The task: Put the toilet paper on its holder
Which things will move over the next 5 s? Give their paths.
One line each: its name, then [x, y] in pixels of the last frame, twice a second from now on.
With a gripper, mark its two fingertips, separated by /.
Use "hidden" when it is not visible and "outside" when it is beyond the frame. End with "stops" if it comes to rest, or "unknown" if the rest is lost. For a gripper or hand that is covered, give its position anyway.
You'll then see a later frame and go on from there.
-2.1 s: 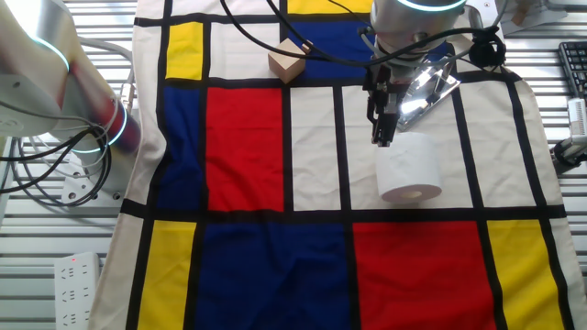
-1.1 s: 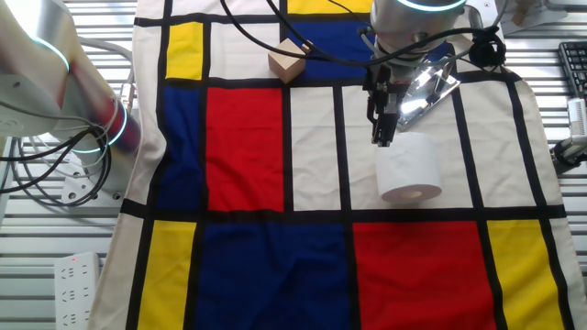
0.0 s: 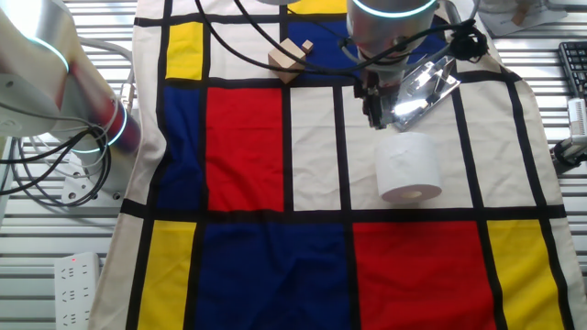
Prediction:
gripper: [372, 111]/[376, 128] [375, 119]/[375, 119] [373, 117]/[373, 117] [373, 116]/[373, 116] [374, 116]/[374, 116] [397, 118]/[397, 118] [409, 134]/[409, 134] [410, 136]/[410, 136] [413, 134]/[413, 134] [414, 134]/[417, 134] [405, 139]/[429, 136]

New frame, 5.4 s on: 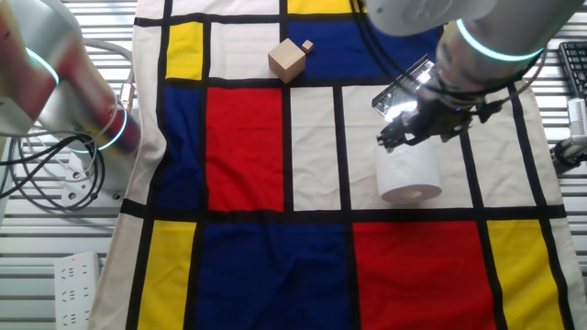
gripper: [391, 149]/[440, 140] [385, 154]/[437, 146] [386, 156]/[438, 149] [388, 155]/[439, 150] [386, 157]/[438, 152] [386, 159]/[437, 155] [386, 161]/[437, 157] stops

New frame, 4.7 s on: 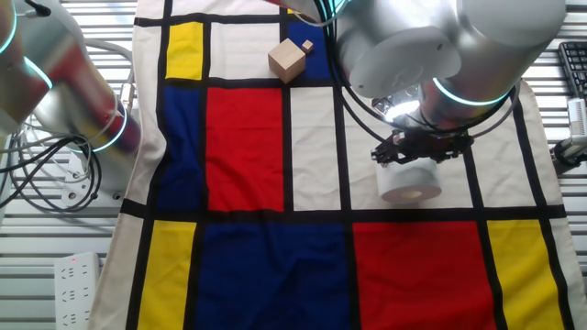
gripper: [385, 164]/[435, 161] [385, 164]/[434, 161] [385, 164]/[434, 162] [384, 166]/[434, 164] [384, 166]/[434, 164] [388, 165]/[438, 162] [388, 166]/[437, 163] [388, 166]/[437, 164] [389, 165]/[437, 165] [391, 164]/[435, 166] [394, 156]/[438, 161]

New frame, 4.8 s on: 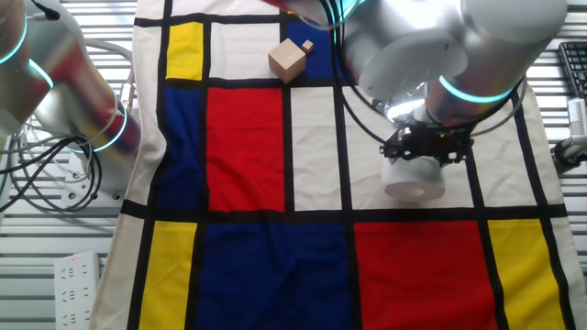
white toilet paper roll: [414, 169] [413, 166] [415, 159] [417, 154] [417, 154] [417, 154] [417, 153] [416, 151] [414, 152] [411, 151] [405, 144]
gripper: [393, 161]/[437, 165] [395, 152]/[438, 160] [398, 139]/[439, 155] [406, 128]/[443, 151] [406, 128]/[444, 151] [406, 128]/[444, 151] [406, 128]/[444, 150] [406, 127]/[443, 151] [406, 126]/[443, 151] [400, 127]/[436, 152] [398, 119]/[435, 142]

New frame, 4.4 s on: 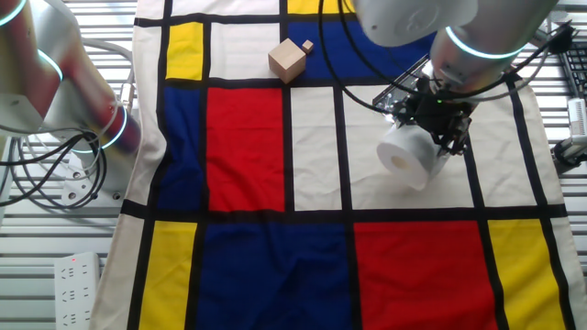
white toilet paper roll: [412, 152] [406, 146] [401, 139] [396, 132] [393, 125] [391, 120] [390, 118] [389, 117] [388, 115] [387, 112] [391, 110]
gripper: [401, 128]/[438, 153] [399, 119]/[435, 143] [391, 114]/[427, 137] [387, 109]/[422, 132] [386, 99]/[421, 122] [385, 95]/[419, 118] [383, 95]/[416, 118] [382, 94]/[416, 117] [382, 92]/[415, 115] [381, 90]/[413, 113] [385, 86]/[418, 109]

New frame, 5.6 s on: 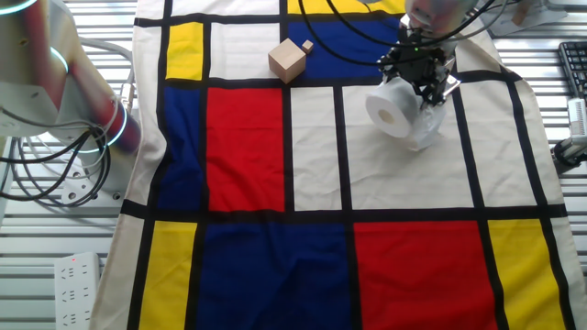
white toilet paper roll: [395, 107] [398, 107] [400, 106] [402, 103] [404, 100] [408, 97] [412, 95] [414, 94] stops
gripper: [389, 84]/[421, 107] [392, 85]/[424, 107] [394, 84]/[426, 106] [396, 81]/[428, 103] [400, 79]/[432, 101] [403, 75]/[436, 98] [406, 74]/[438, 97] [409, 72]/[441, 95] stops

